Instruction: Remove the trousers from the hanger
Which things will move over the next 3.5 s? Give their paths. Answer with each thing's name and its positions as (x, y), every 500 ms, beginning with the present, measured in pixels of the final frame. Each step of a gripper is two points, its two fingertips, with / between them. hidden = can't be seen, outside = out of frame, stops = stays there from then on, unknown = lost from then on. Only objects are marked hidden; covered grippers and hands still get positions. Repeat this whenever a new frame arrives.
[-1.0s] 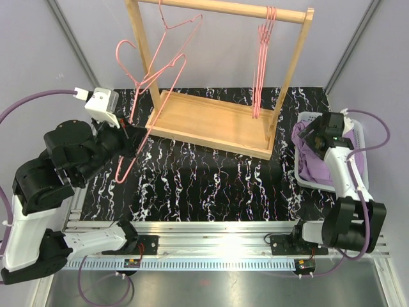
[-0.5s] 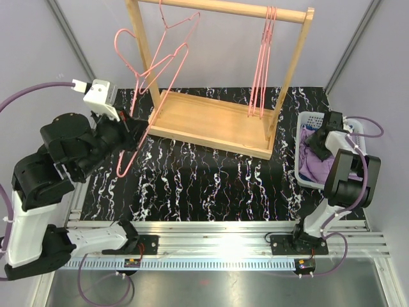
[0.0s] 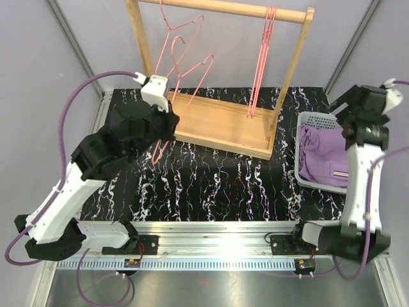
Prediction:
pink hanger: (181, 99) (193, 69) (198, 55) (208, 52) (202, 56) (204, 54) (202, 56) (199, 54)
robot's left gripper: (178, 117)/(178, 117) (192, 86)/(192, 86) (197, 66)/(197, 66) (185, 81)/(206, 84) (111, 114)/(140, 110) (77, 163)/(107, 158) (74, 177)/(104, 172) (86, 177)/(114, 173)
robot's right gripper: (334, 108)/(352, 127) (318, 127)/(341, 136) (285, 156)/(302, 159) (281, 165)/(300, 162) (309, 161)/(337, 164) (324, 179)/(355, 184) (326, 180)/(356, 186) (313, 174)/(342, 179)

